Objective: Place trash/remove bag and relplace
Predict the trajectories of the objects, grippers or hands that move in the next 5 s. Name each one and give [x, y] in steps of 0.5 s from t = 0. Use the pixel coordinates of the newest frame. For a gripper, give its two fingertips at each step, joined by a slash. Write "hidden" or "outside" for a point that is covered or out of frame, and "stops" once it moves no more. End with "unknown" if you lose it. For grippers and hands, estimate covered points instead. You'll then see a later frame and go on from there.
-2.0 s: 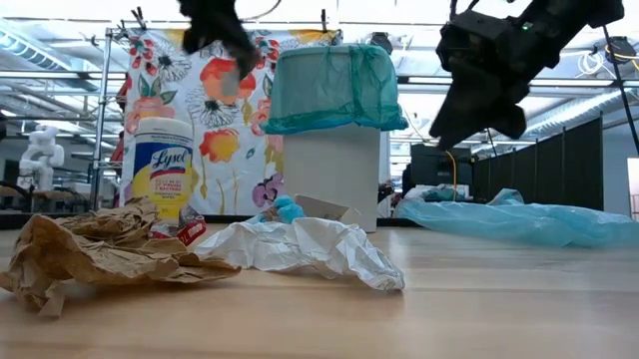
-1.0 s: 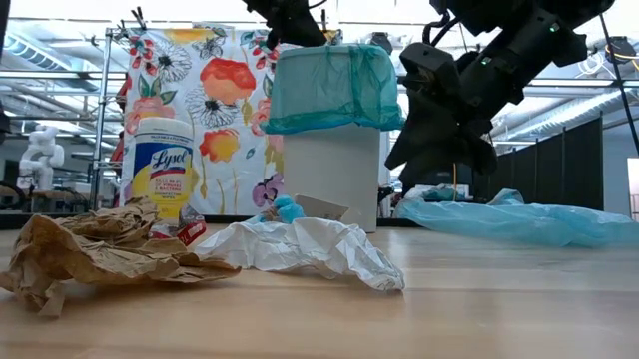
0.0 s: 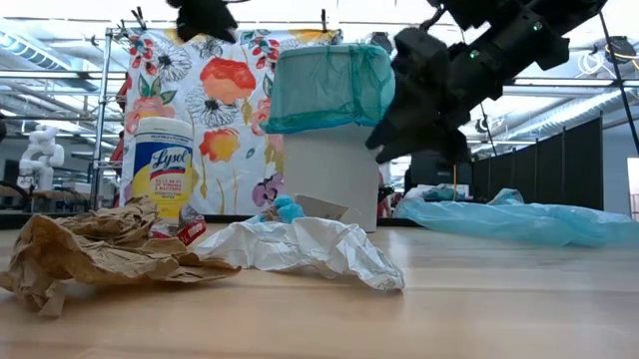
small cardboard carton: [326, 215] [326, 215] [326, 215] [325, 215] [329, 201] [351, 144] hidden hidden hidden hidden hidden
robot's left gripper: [234, 42]/[236, 29] [180, 121]/[181, 107] [167, 166]/[169, 152] [166, 165]/[170, 151] [167, 164]/[170, 150] [167, 164]/[171, 149] [171, 161]/[174, 147] [171, 161]/[175, 146] [170, 162]/[175, 147] [169, 164]/[174, 148] [178, 130]/[181, 111]
robot's right gripper: [368, 146]/[377, 160] [358, 115]/[360, 130] [340, 146]/[340, 156] [315, 206]/[315, 208] [340, 221]/[340, 221] [370, 73]/[370, 73] outside [346, 47]/[348, 49] [368, 7]/[374, 15] [420, 3]/[422, 14] [405, 119]/[410, 131]

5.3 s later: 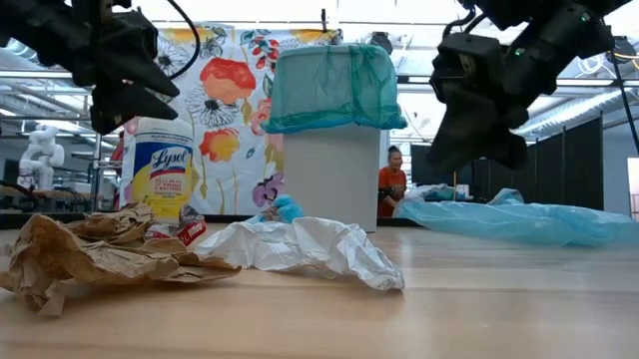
crumpled brown paper towel: [103, 229] [103, 229] [103, 229] [103, 229] [93, 230] [84, 231] [82, 231] [82, 231] [76, 235] [80, 185] [181, 61]
robot's left gripper: [175, 117]/[177, 97] [171, 152]/[172, 134] [145, 167]/[127, 160] [135, 192]/[110, 189] [111, 233]/[103, 233] [101, 178]/[101, 178] [124, 153]/[119, 151] [132, 174]/[104, 164] [78, 251]/[42, 251] [56, 218]/[56, 218] [179, 44]/[179, 44]
robot's right gripper: [428, 164]/[436, 175] [411, 144]/[417, 157] [416, 150]/[422, 162] [427, 163]/[433, 173] [440, 165]/[446, 176] [447, 172]/[453, 182] [448, 173]/[454, 183] [450, 173]/[455, 183] [457, 175]/[462, 185] [474, 184]/[477, 192] [516, 188]/[514, 196]

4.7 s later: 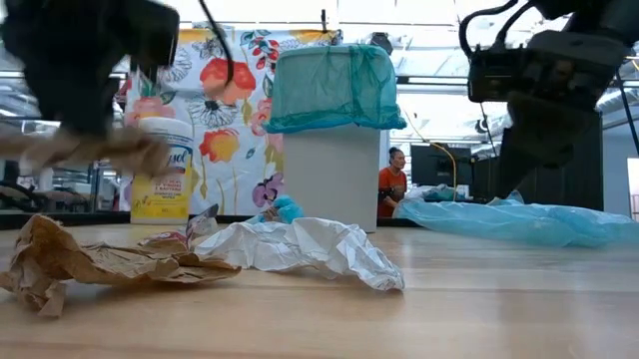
crumpled brown paper towel: [85, 151] [245, 1] [307, 4] [326, 35] hidden hidden hidden hidden hidden hidden hidden
red and silver wrapper: [188, 232] [188, 232] [188, 232] [188, 232] [188, 232] [188, 232] [188, 232] [188, 232] [188, 235] [192, 209] [215, 119]
robot's left gripper: [95, 150]/[95, 150] [236, 3]/[236, 3] [302, 4]/[302, 4] [332, 41]/[339, 34] [317, 28]/[330, 13] [264, 11]/outside [212, 101]/[235, 83] [195, 192]/[229, 180] [191, 232]/[214, 227] [199, 213]/[200, 213] [216, 109]/[216, 109]
robot's right gripper: [498, 189]/[498, 196] [522, 185]/[520, 195] [488, 168]/[488, 178] [489, 168]/[489, 179] [496, 176]/[496, 185] [495, 176]/[496, 185] [494, 175]/[495, 184] [496, 174]/[496, 183] [498, 173]/[498, 183] [497, 173]/[497, 183] [492, 173]/[492, 182]

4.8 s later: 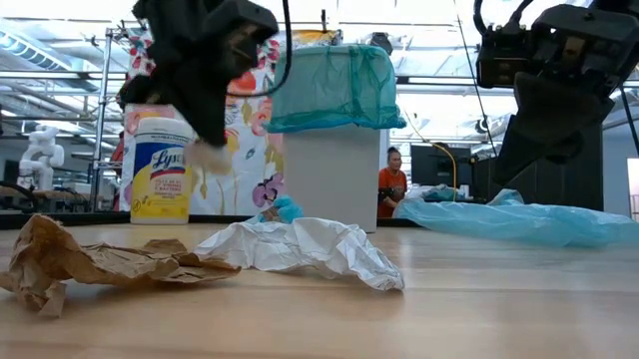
red and silver wrapper: [207, 157] [228, 62] [301, 24] hidden hidden hidden hidden hidden hidden hidden hidden
robot's left gripper: [215, 147]/[215, 147] [236, 55]/[236, 55] [303, 14]/[303, 14] [338, 27]/[342, 22] [319, 48]/[329, 38] [296, 21]/[305, 9] [258, 13]/[264, 2] [186, 60]/[193, 48] [145, 88]/[153, 68] [154, 153]/[160, 137] [240, 142]/[245, 127]
robot's right gripper: [497, 174]/[497, 183] [491, 172]/[491, 181] [486, 172]/[488, 181] [486, 172]/[489, 181] [486, 172]/[489, 181] [484, 171]/[488, 181] [474, 157]/[477, 169] [470, 151]/[472, 164] [455, 125]/[456, 142] [412, 79]/[409, 103] [432, 169]/[431, 182]

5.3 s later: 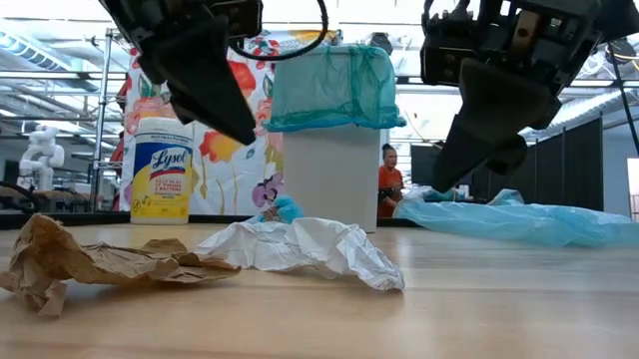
crumpled blue wrapper: [280, 214] [294, 207] [308, 200] [323, 192] [308, 204] [294, 216] [292, 218] [292, 221] [271, 167] [276, 77] [307, 13]
robot's left gripper: [249, 142]/[249, 131] [268, 190]/[266, 182] [286, 255]/[286, 254] [307, 184]/[307, 184] [324, 24]/[324, 24] [323, 36]/[326, 22] [283, 171]/[299, 152] [278, 261]/[309, 252] [255, 213]/[255, 213] [282, 58]/[283, 57] [309, 6]/[309, 6]
robot's right gripper: [437, 176]/[437, 189] [444, 175]/[445, 189] [487, 181]/[485, 196] [495, 188]/[492, 202] [496, 205]/[494, 213] [494, 203]/[492, 212] [493, 201]/[491, 210] [494, 200]/[492, 210] [494, 200]/[492, 210] [490, 201]/[489, 210] [471, 202]/[473, 209]

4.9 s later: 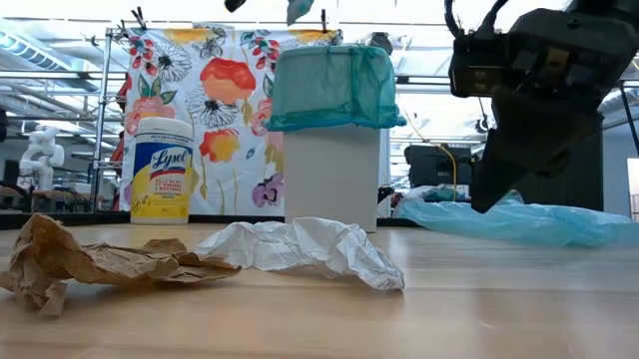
crumpled blue wrapper: [300, 7] [336, 39] hidden hidden hidden hidden hidden hidden hidden hidden hidden
crumpled white paper: [304, 250] [304, 250] [304, 250] [304, 250] [304, 250] [304, 250] [301, 247] [298, 242] hidden hidden [326, 39]
large crumpled brown paper: [100, 263] [100, 263] [100, 263] [100, 263] [100, 263] [100, 263] [95, 264] [87, 266] [81, 267] stops
robot's left gripper: [301, 5]/[302, 5] [333, 32]/[335, 30] [334, 41]/[345, 29] outside [241, 27]/[249, 6] [223, 103]/[206, 86] [276, 224]/[258, 223] [251, 245]/[251, 245] [313, 13]/[313, 13] outside [315, 23]/[320, 20]
robot's right gripper: [475, 202]/[476, 209] [474, 210]/[477, 216] [475, 212]/[480, 218] [477, 212]/[481, 218] [477, 212]/[481, 218] [483, 213]/[486, 219] [511, 214]/[511, 220] [513, 213]/[513, 220] [505, 210]/[506, 217] [504, 209]/[505, 216] [498, 206]/[500, 213]

